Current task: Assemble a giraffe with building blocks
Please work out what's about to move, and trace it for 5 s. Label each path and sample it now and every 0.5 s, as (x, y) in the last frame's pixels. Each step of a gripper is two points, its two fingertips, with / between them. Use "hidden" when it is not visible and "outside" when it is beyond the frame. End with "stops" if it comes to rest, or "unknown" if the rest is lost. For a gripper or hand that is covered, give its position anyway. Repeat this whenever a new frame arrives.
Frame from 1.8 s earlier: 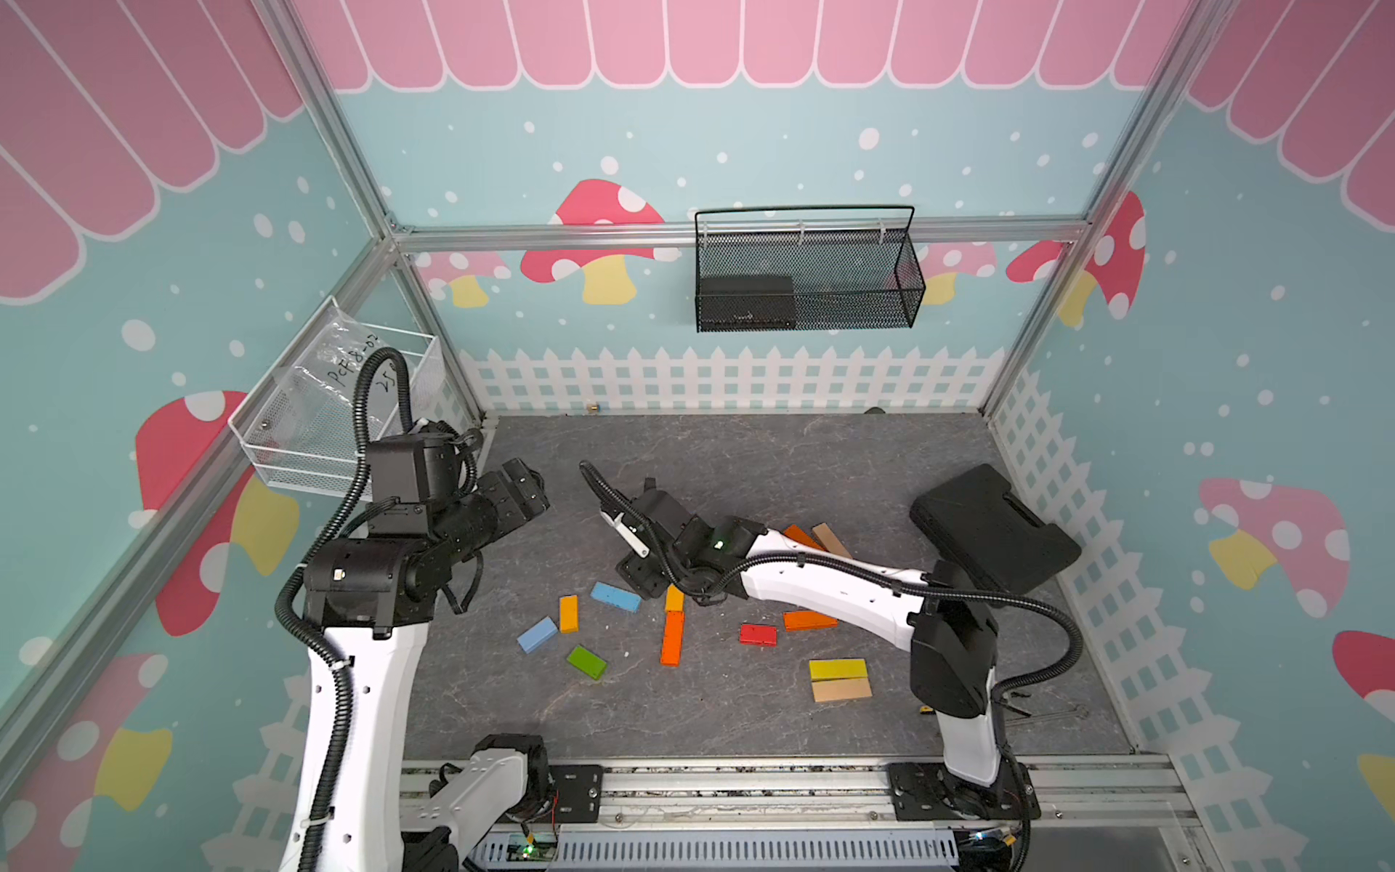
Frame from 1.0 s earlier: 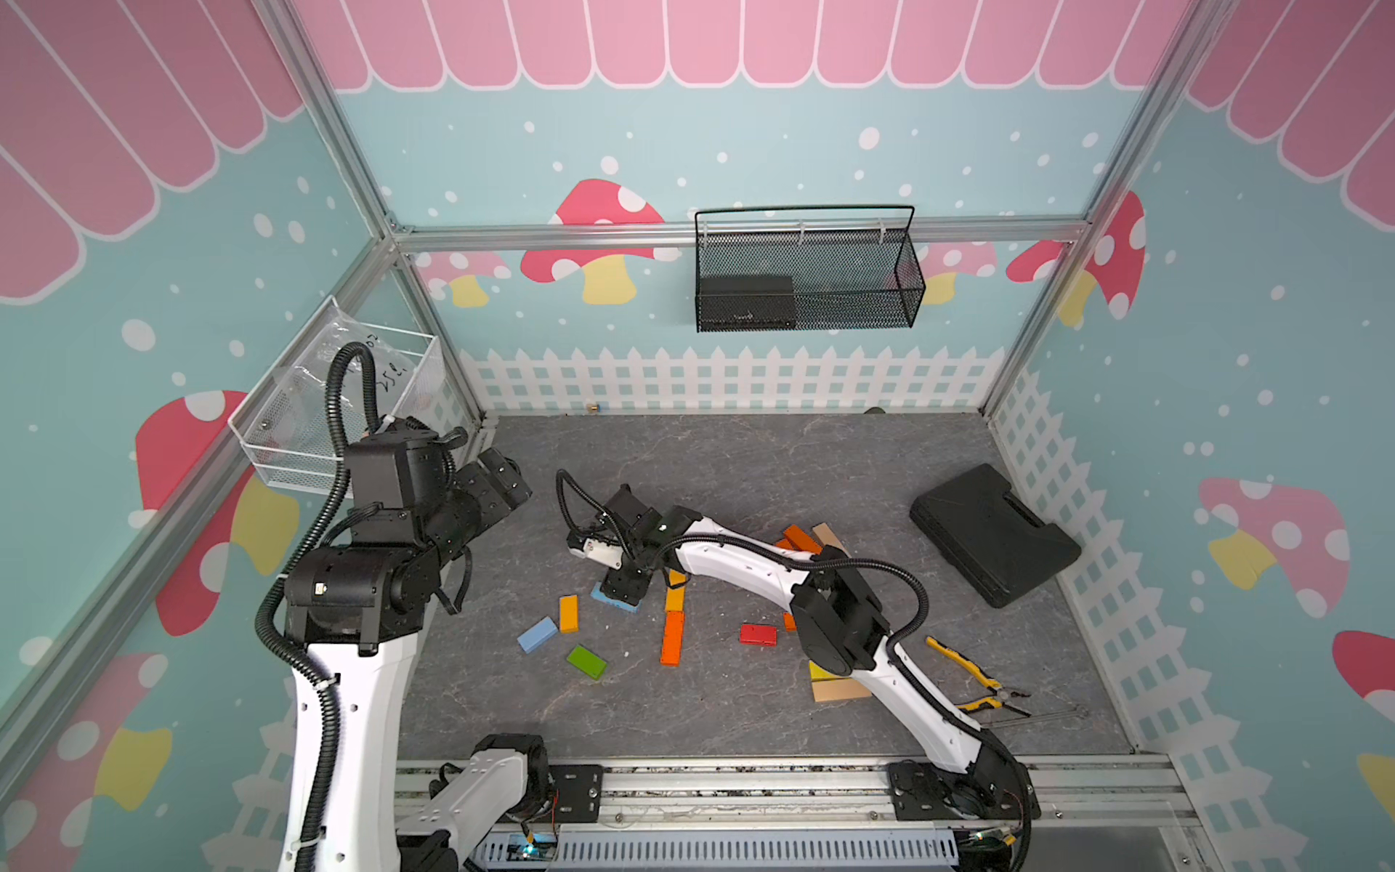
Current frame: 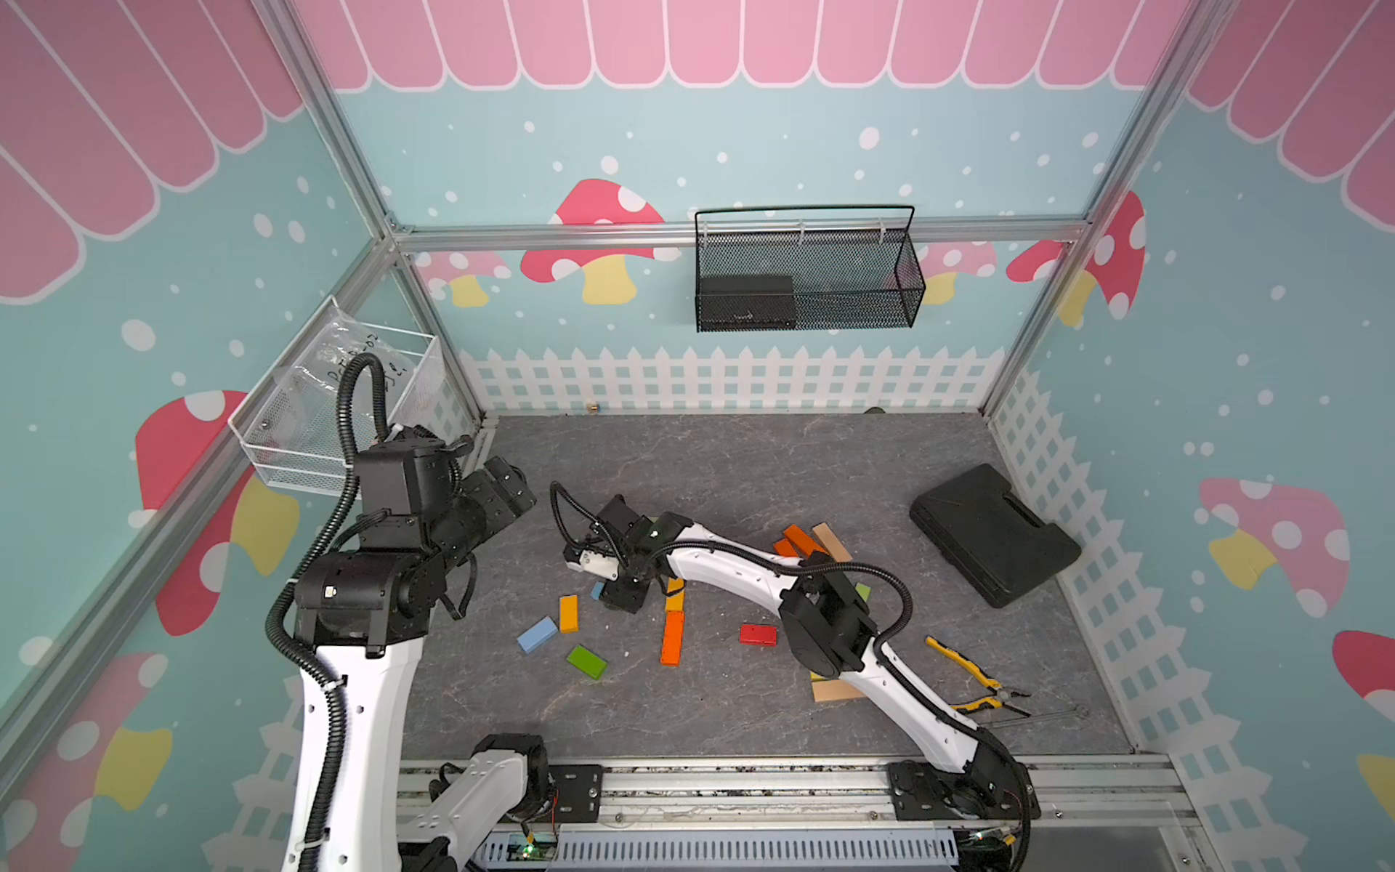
long sky-blue block: (615, 595) (616, 595) (648, 576) (700, 630) (711, 661) stops
robot's left gripper: (463, 513)/(519, 474) (480, 520)/(534, 482) (485, 526)/(537, 490) (519, 539)/(565, 503) (519, 536)/(566, 501) (519, 536)/(566, 501) (519, 536)/(565, 501) (518, 535)/(565, 501) (518, 536)/(566, 500) (525, 555)/(573, 523) (542, 602)/(587, 580)
robot's right gripper: (609, 605)/(620, 577) (612, 597)/(617, 584) (630, 567)/(636, 551) (716, 646)/(719, 630) (707, 666)/(709, 650) (698, 666)/(701, 650) (696, 667)/(700, 645) (697, 670)/(702, 643) (701, 675)/(707, 638) (708, 603)/(726, 565) (728, 592)/(752, 559)

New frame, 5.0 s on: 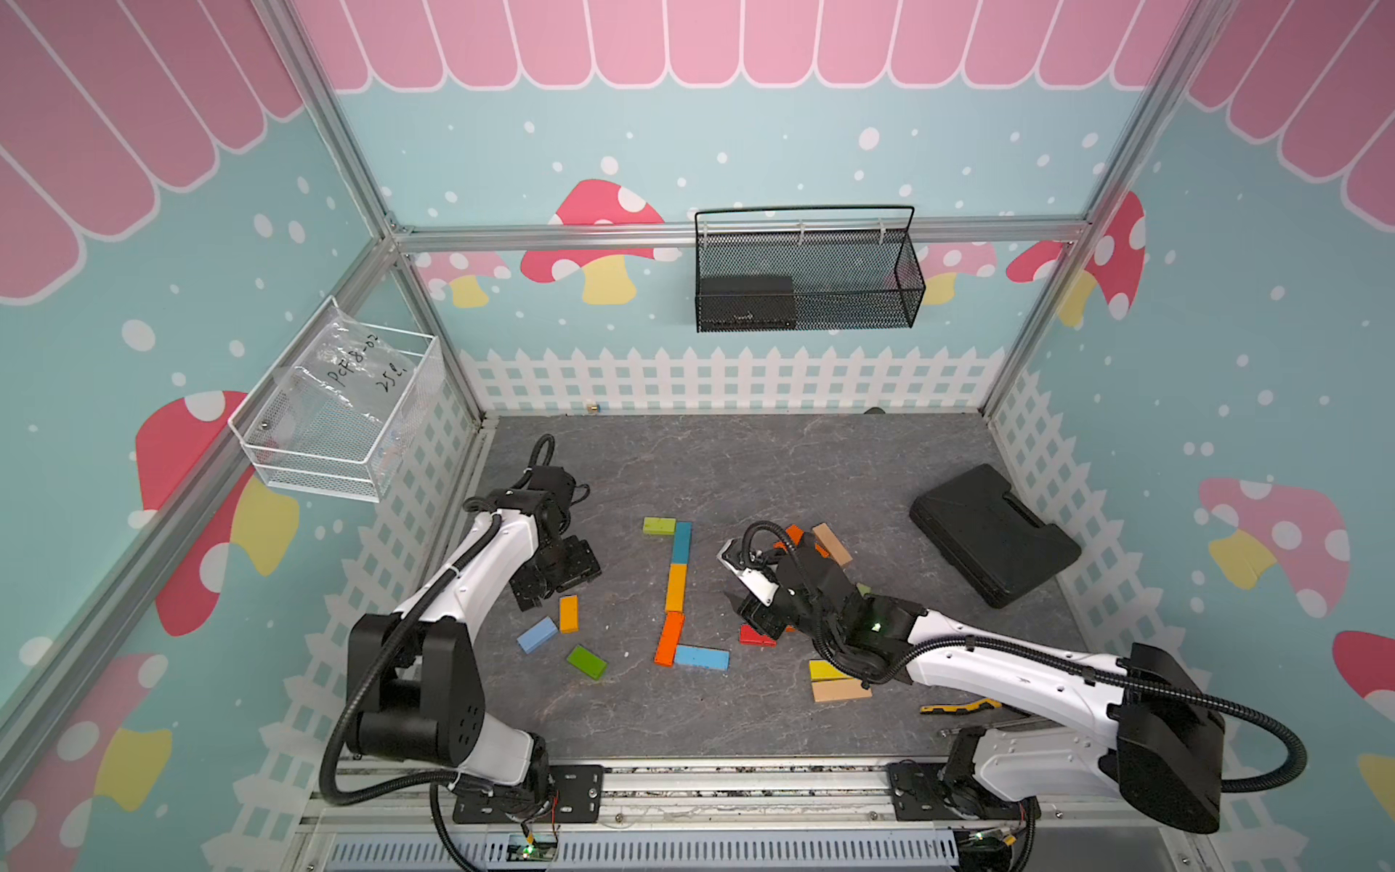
short amber block: (569, 613) (569, 613) (585, 614) (593, 615) hidden hidden hidden hidden hidden hidden (750, 652)
robot's left gripper: (542, 602)/(587, 580) (555, 608)/(594, 589) (576, 618)/(608, 603) (589, 618)/(604, 611) (669, 545)/(685, 547) (745, 591)/(756, 604) (768, 644)/(771, 660) (764, 648)/(765, 664) (756, 651)/(757, 667) stops
robot's right gripper: (728, 592)/(752, 559) (742, 592)/(768, 560) (739, 596)/(764, 564) (736, 597)/(760, 566) (757, 570)/(787, 542) (901, 526)/(943, 520) (897, 532)/(940, 528) (890, 533)/(934, 528) (884, 534)/(927, 528) stops

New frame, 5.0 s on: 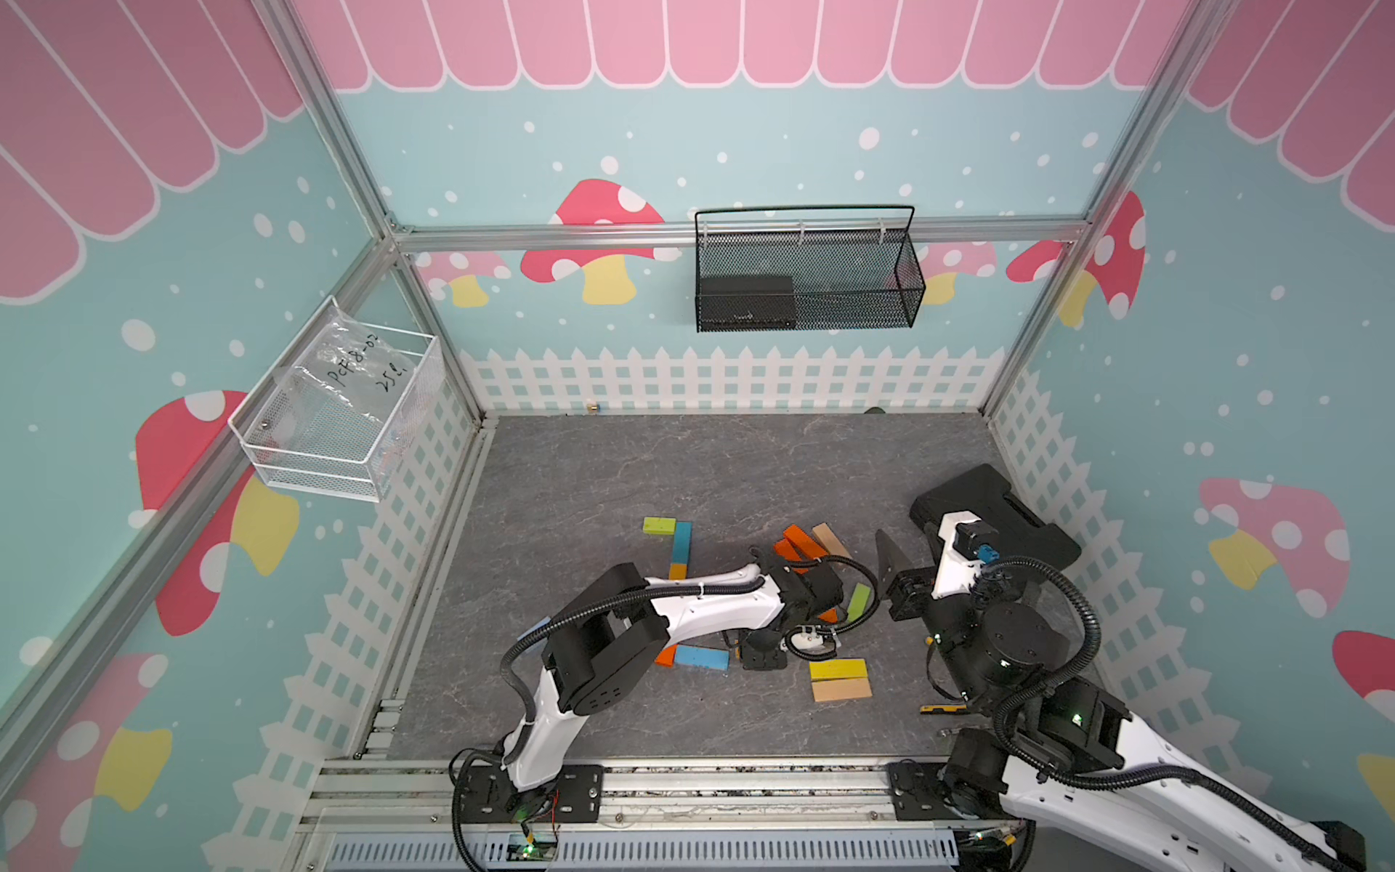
robot's left gripper: (753, 644)/(754, 660) (751, 651)/(752, 669) (749, 657)/(750, 678) (746, 655)/(748, 679) (743, 654)/(744, 676) (738, 650)/(739, 672) (743, 635)/(744, 668) (713, 544)/(732, 574) (454, 505)/(499, 493) (409, 520)/(458, 497) (412, 519)/(462, 495)
robot's right gripper: (878, 532)/(922, 526) (875, 531)/(920, 525) (875, 531)/(920, 525) (876, 530)/(920, 524) (871, 529)/(915, 522) (868, 529)/(912, 522) (862, 529)/(906, 522) (819, 524)/(861, 514) (627, 578)/(656, 555) (546, 650)/(571, 617) (563, 667)/(588, 632)

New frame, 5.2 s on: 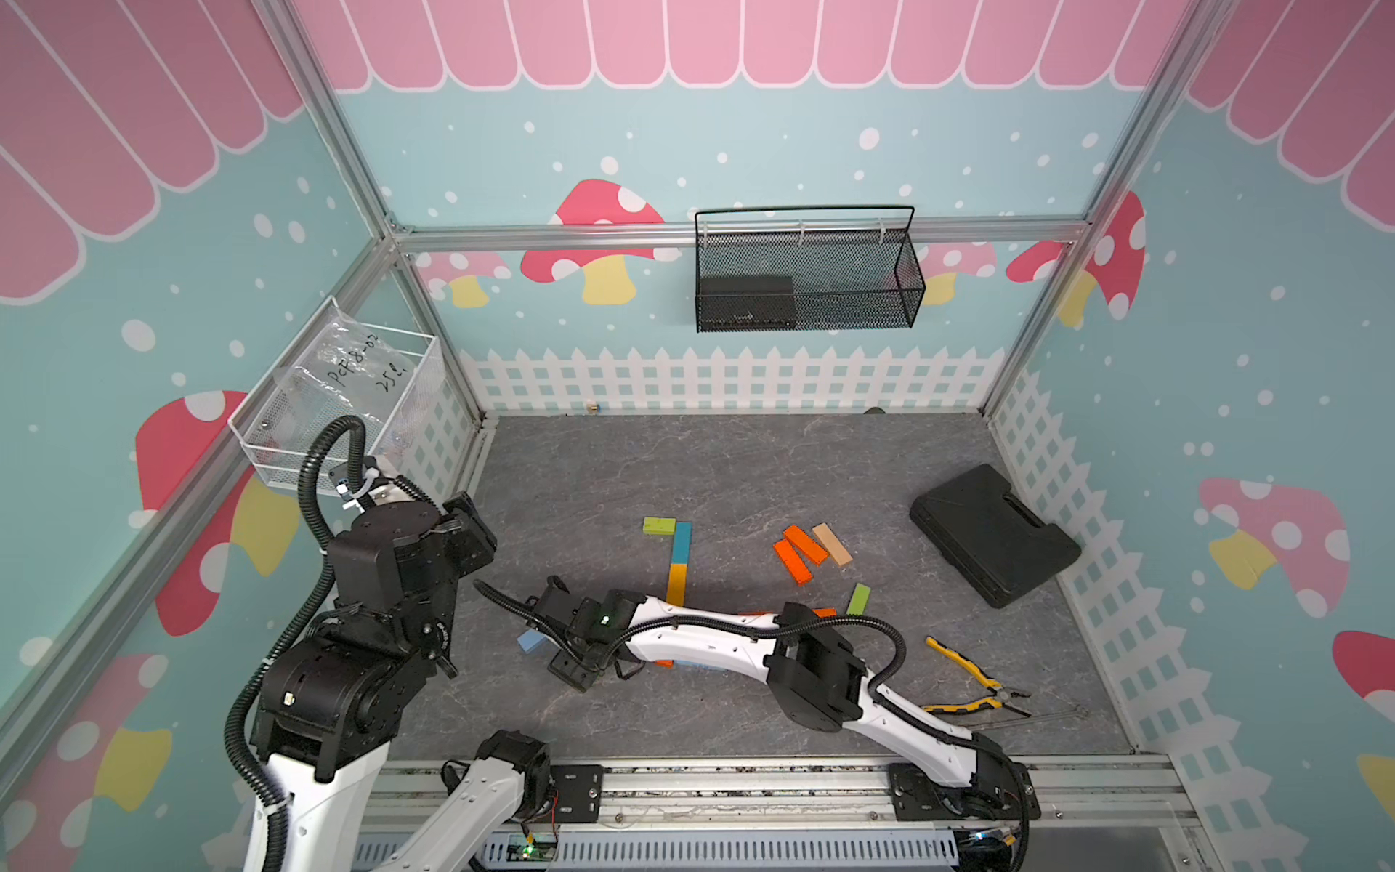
robot's left gripper: (418, 519)/(467, 495) (427, 514)/(475, 490) (425, 514)/(473, 490) (446, 510)/(492, 489) (498, 520)/(544, 503) (516, 521)/(560, 506) stops
robot's right gripper: (565, 671)/(588, 639) (575, 665)/(585, 651) (590, 633)/(603, 619) (628, 657)/(642, 645) (712, 698)/(728, 688) (760, 715)/(775, 708) stops

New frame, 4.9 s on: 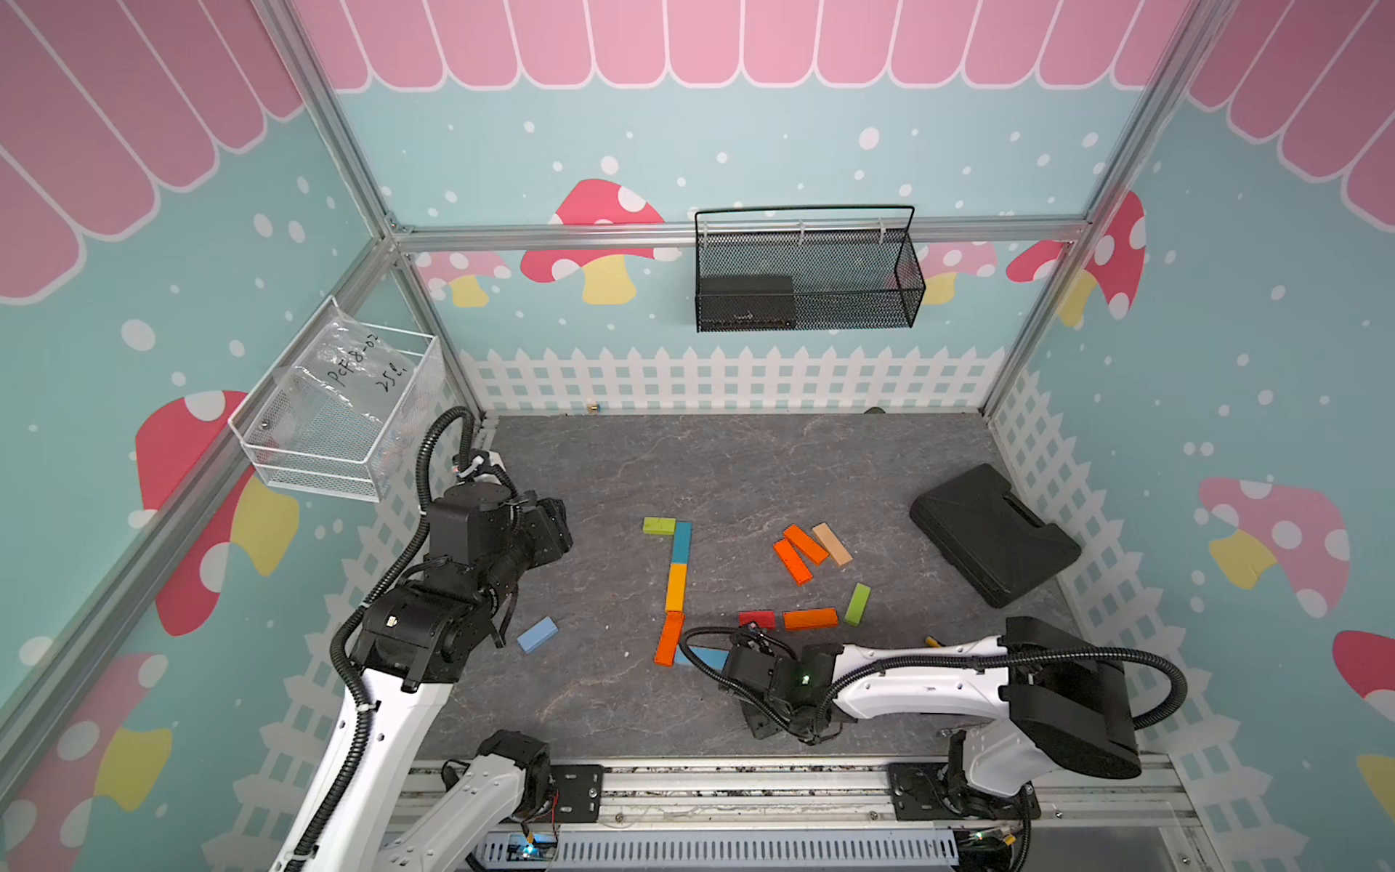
robot's left gripper: (518, 519)/(562, 505) (518, 519)/(561, 505) (517, 519)/(561, 505) (517, 519)/(561, 505) (514, 520)/(561, 505) (514, 515)/(563, 498) (517, 575)/(557, 545) (515, 637)/(541, 591) (522, 665)/(533, 616) (538, 654)/(538, 610) (545, 649)/(543, 617)
robot's right gripper: (753, 711)/(773, 702) (756, 705)/(772, 698) (759, 700)/(774, 694) (757, 697)/(775, 690) (748, 696)/(782, 682) (734, 632)/(776, 618) (753, 573)/(793, 566) (753, 572)/(791, 564) (760, 572)/(796, 564) stops

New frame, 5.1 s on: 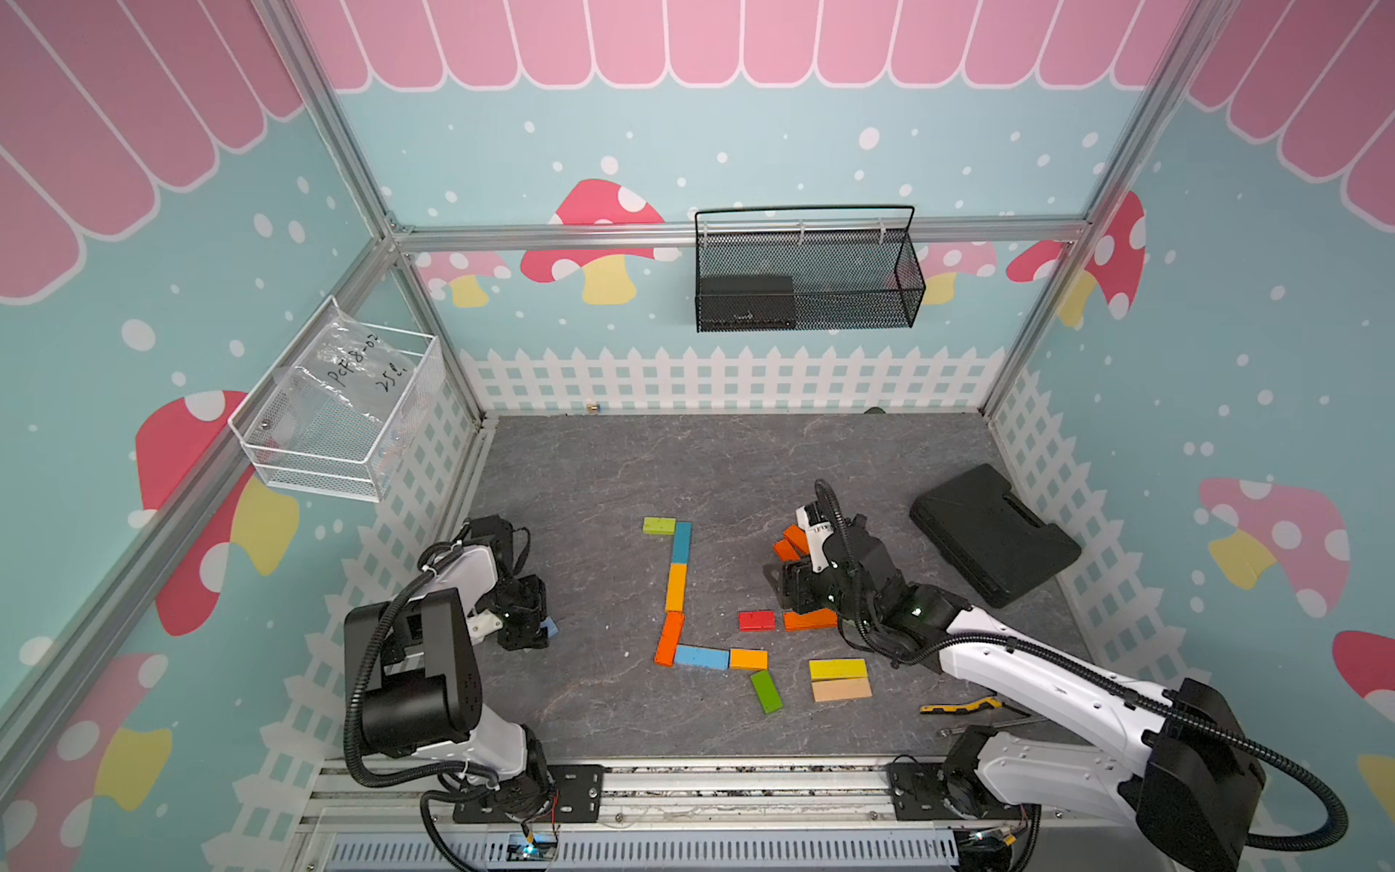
short pale blue block: (536, 634) (547, 619) (593, 554) (616, 653) (632, 698) hidden (652, 711) (647, 704) stops
robot's left gripper: (545, 646)/(544, 617) (545, 627)/(547, 616) (592, 550)/(604, 544) (618, 654)/(632, 656) (650, 695)/(662, 702) (656, 708)/(668, 715) (638, 705)/(650, 712) (636, 702)/(653, 711) stops
robot's right gripper: (766, 568)/(800, 560) (767, 568)/(800, 561) (782, 567)/(816, 561) (793, 574)/(828, 570) stops

